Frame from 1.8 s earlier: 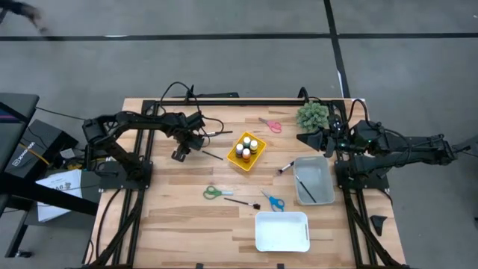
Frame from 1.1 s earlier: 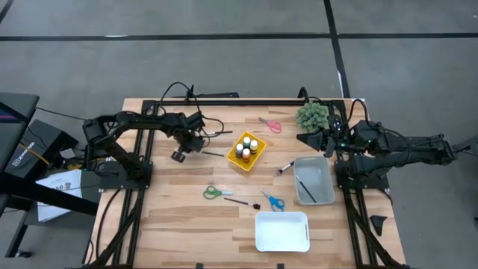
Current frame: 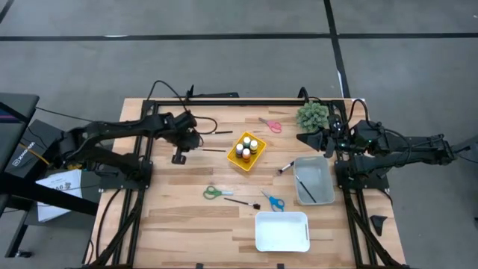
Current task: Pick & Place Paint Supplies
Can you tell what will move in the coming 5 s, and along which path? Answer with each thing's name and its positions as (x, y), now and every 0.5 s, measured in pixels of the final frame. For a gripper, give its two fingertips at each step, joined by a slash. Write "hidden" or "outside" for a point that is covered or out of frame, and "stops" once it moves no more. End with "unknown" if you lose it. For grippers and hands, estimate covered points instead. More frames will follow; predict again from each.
thin black paintbrush: (211, 150) (226, 139) (243, 132) (253, 134) (250, 128) (250, 127) (250, 127) (250, 126) (253, 124) (271, 140) (297, 168)
robot's left gripper: (194, 149)/(194, 149) (215, 147)/(215, 147) (239, 148)/(239, 148) (250, 149)/(250, 149) (249, 144)/(249, 144) (249, 144)/(249, 144) (249, 146)/(249, 146) (250, 148)/(250, 148) (249, 149)/(249, 150) (245, 157)/(245, 160) (244, 158)/(245, 161)
robot's right gripper: (297, 137)/(297, 136) (289, 139)/(289, 138) (274, 135)/(274, 131) (254, 132)/(253, 125) (255, 134)/(253, 127) (249, 134)/(247, 126) (245, 133)/(242, 125) (245, 132)/(243, 129) (245, 130)/(245, 129) (268, 146)/(268, 146) (298, 177)/(298, 177)

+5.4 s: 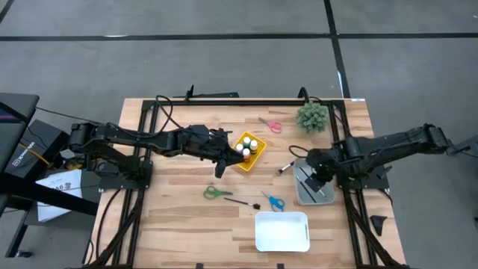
robot's left gripper: (244, 158)/(244, 161) (244, 158)/(244, 161) (243, 158)/(244, 161) (243, 158)/(244, 161) (243, 158)/(244, 161) (243, 158)/(244, 161) (243, 155)/(244, 158) (243, 155)/(244, 158) (244, 155)/(244, 159) (243, 156)/(244, 159) (251, 148)/(251, 152)
robot's right gripper: (312, 187)/(312, 186) (312, 185)/(312, 184) (308, 185)/(308, 185) (306, 186)/(307, 185) (304, 185)/(306, 183) (315, 180)/(316, 180) (318, 169)/(318, 169) (302, 167)/(302, 167) (294, 164)/(294, 164) (293, 161)/(293, 161) (294, 148)/(294, 148)

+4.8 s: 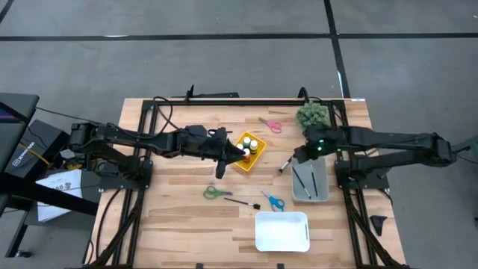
robot's left gripper: (246, 155)/(246, 158) (270, 145)/(271, 149) (283, 184)/(283, 189) (286, 175)/(288, 180) (281, 167)/(284, 173) (280, 170)/(282, 176) (279, 170)/(281, 175) (278, 171)/(280, 175) (279, 173)/(279, 173) (280, 170)/(280, 170) (282, 162)/(282, 162)
robot's right gripper: (293, 156)/(293, 156) (295, 142)/(296, 141) (296, 146)/(296, 144) (300, 148)/(299, 146) (303, 147)/(301, 145) stops

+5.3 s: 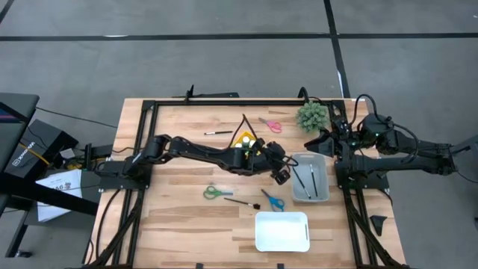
robot's left gripper: (284, 157)/(284, 157) (285, 161)/(285, 161) (285, 168)/(286, 171) (277, 170)/(280, 174) (275, 171)/(279, 176) (276, 172)/(279, 176) (275, 171)/(278, 176) (279, 171)/(281, 175) (273, 172)/(276, 176) (272, 177)/(274, 180) (272, 178)/(273, 178)

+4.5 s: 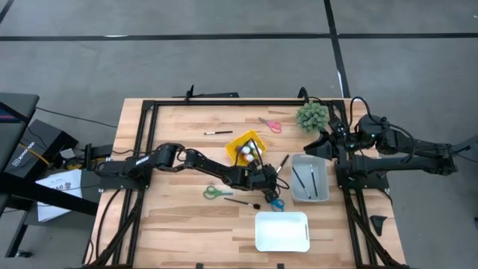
thick paintbrush with silver ferrule: (281, 167) (281, 164) (281, 161) (288, 165) (302, 178) stops
green paint bottle: (249, 144) (250, 140) (251, 137) stops
robot's left gripper: (272, 177)/(274, 180) (272, 178)/(273, 178) (275, 176)/(275, 176) (282, 176)/(282, 176) (294, 192)/(294, 192) (297, 181)/(297, 181) (299, 185)/(299, 185) (301, 182)/(303, 184) (286, 155)/(289, 159) (247, 144)/(250, 149) (232, 140)/(236, 146)

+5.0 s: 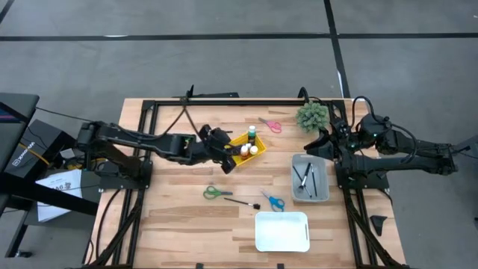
slim paintbrush with silver ferrule: (218, 133) (218, 133) (218, 133) (218, 133) (218, 133) (218, 133) (218, 133) (218, 133) (218, 132) (218, 131) (223, 114)
robot's left gripper: (232, 140)/(236, 146) (225, 140)/(228, 146) (217, 182)/(216, 188) (213, 170)/(213, 175) (205, 125)/(206, 129) (207, 128)/(207, 133) (207, 131)/(207, 136) (206, 132)/(206, 136) (206, 133)/(206, 135) (206, 134)/(206, 134) (212, 123)/(212, 123)
robot's right gripper: (306, 151)/(303, 148) (292, 138)/(292, 136) (284, 132)/(284, 131) (285, 133)/(283, 132) (285, 136)/(283, 134) (285, 135)/(283, 134) (281, 134)/(280, 134) stops

